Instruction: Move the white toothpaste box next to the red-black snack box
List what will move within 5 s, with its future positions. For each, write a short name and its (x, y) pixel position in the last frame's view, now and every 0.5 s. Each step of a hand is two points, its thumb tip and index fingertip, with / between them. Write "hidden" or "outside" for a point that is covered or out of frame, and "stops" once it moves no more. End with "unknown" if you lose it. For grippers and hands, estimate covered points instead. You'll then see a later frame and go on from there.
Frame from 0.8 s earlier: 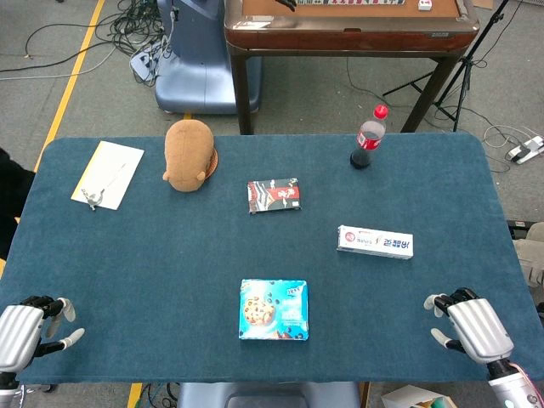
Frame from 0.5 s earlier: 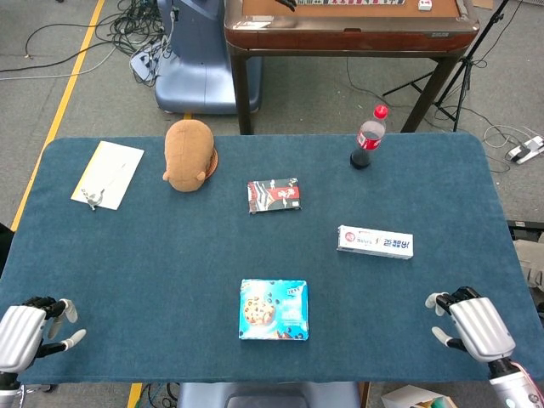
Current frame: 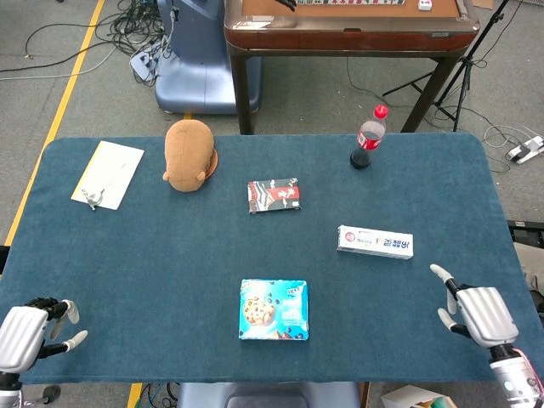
white toothpaste box: (375, 242) (375, 242) (375, 242) (375, 242) (375, 242) (372, 242) (358, 239) (338, 236) (317, 233) (299, 232) (284, 230)
right hand: (439, 310)/(432, 266) (455, 286)/(443, 252) (449, 280)/(439, 249) (443, 276)/(432, 247) (433, 274)/(423, 247) (422, 273)/(412, 247) (408, 270)/(397, 244) (388, 264)/(376, 238) (367, 258)/(354, 233) (350, 256)/(337, 232) (336, 258)/(322, 233)

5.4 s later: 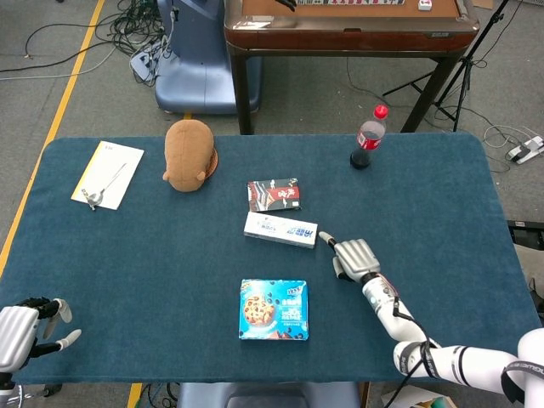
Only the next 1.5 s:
right hand: (336, 258)/(320, 233) (377, 270)/(364, 229) (416, 297)/(405, 249) (445, 320)/(439, 274)

